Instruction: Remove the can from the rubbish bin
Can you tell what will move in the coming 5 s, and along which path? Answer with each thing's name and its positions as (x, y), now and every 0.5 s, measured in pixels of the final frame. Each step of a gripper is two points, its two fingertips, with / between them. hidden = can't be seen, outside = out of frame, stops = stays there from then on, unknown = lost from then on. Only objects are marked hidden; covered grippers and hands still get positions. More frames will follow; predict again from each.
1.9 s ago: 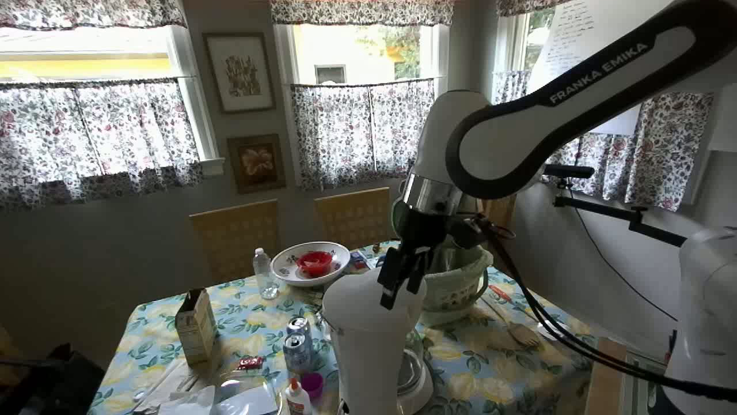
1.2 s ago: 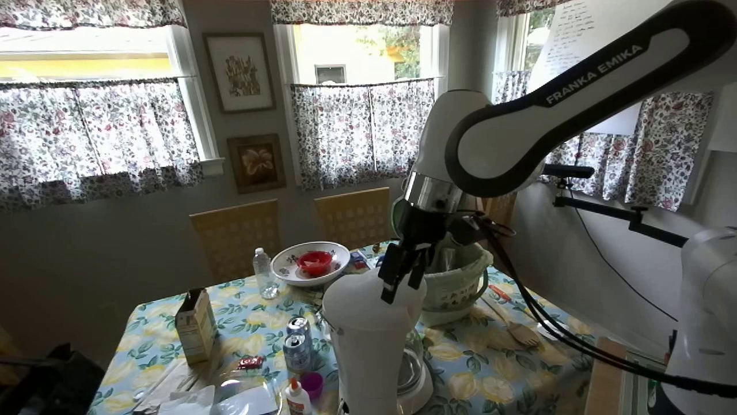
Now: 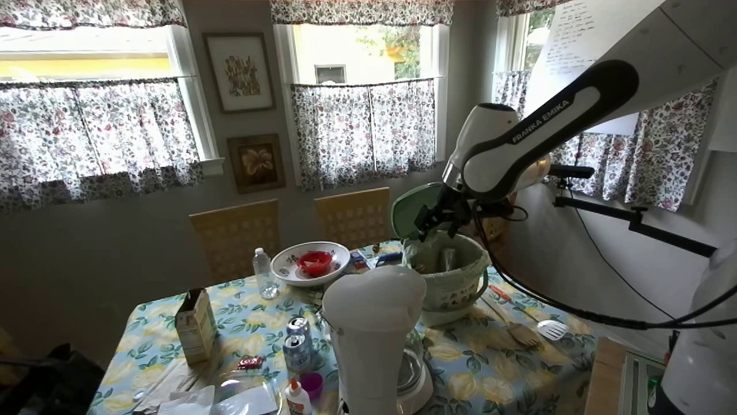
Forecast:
gripper: (449, 236)/(422, 239) (465, 240)/(439, 244) (476, 239)/(452, 246) (473, 235)/(450, 241) (477, 232)/(453, 238) (476, 235)/(452, 241) (465, 247)/(443, 255) (454, 250)/(436, 262) (451, 245)/(436, 259) (452, 249)/(437, 264) (445, 252)/(430, 266)

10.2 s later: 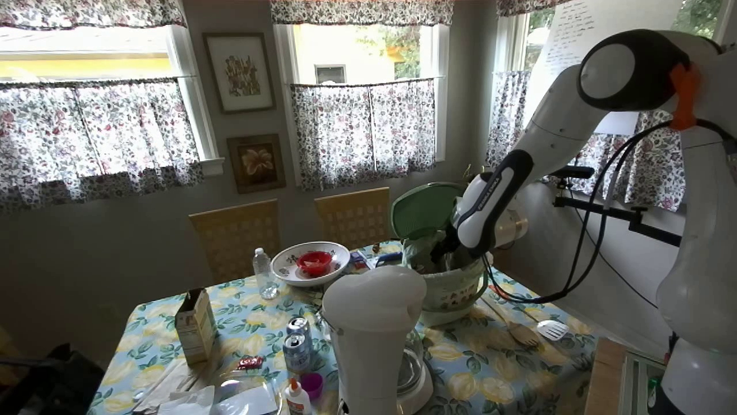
gripper: (451, 251)/(434, 261) (448, 252)/(431, 262) (452, 247)/(436, 257) (454, 248)/(439, 259) (449, 251)/(434, 263) (445, 254)/(431, 266) (451, 255)/(437, 267) (448, 257)/(442, 263) (444, 260)/(444, 260) stops

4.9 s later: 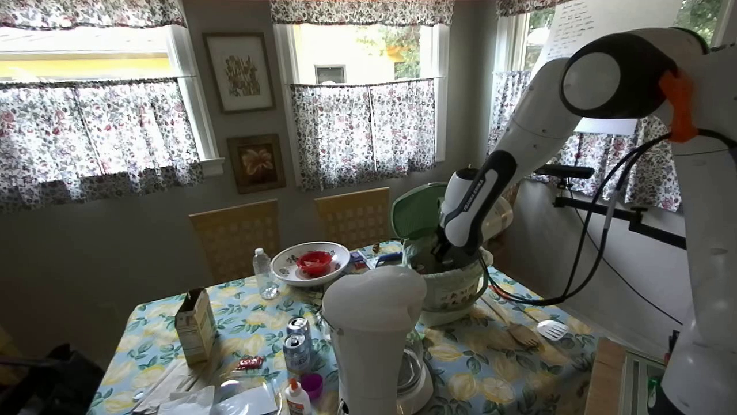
tall silver can: (442, 269) (441, 265) (440, 259) (439, 253) (437, 247) (436, 242) (439, 241) (445, 249) (448, 257) (454, 268) (458, 279)
gripper: (439, 260)/(439, 260) (438, 254)/(437, 255) (437, 243)/(437, 243) (433, 237)/(432, 237) (428, 225)/(428, 225) (427, 217)/(427, 218) (431, 216)/(431, 216) (440, 226)/(440, 226) (441, 230)/(440, 231) (446, 240)/(446, 240) (447, 254)/(447, 254)

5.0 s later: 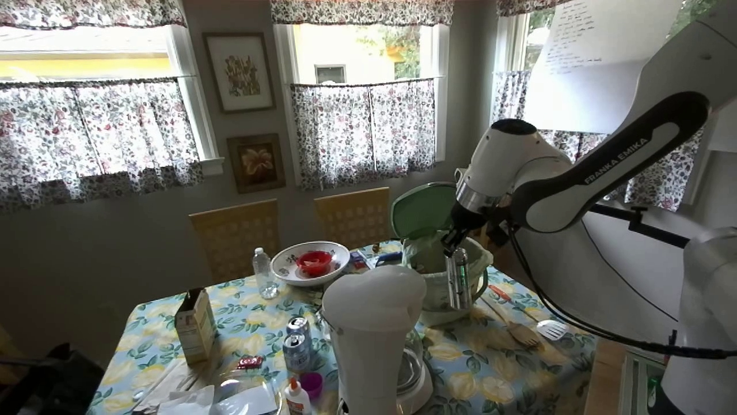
tall silver can: (458, 279) (454, 292) (455, 300) (457, 306) (456, 310) (456, 315) (458, 319) (459, 323) (459, 325) stops
gripper: (447, 254)/(447, 254) (442, 267)/(441, 267) (443, 277)/(443, 277) (445, 284)/(445, 285) (446, 286)/(446, 287) (445, 294)/(445, 294) (446, 298)/(446, 298) (449, 296)/(443, 306) (453, 297)/(442, 317) (452, 307)/(441, 328) (452, 306)/(440, 328)

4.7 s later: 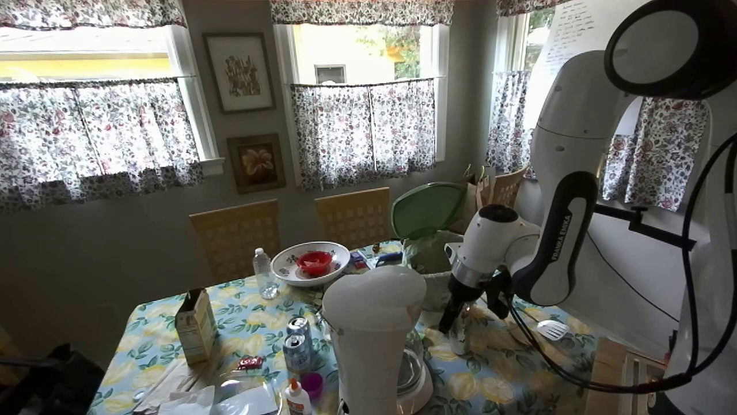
gripper: (453, 309)/(442, 331) (449, 301)/(437, 321) (445, 301)/(433, 321) (449, 275)/(430, 290) (454, 236)/(431, 246) (457, 211)/(435, 221) (461, 190)/(444, 202) (466, 178)/(456, 194) (459, 176)/(455, 194) (447, 178)/(445, 196) (438, 182)/(438, 199)

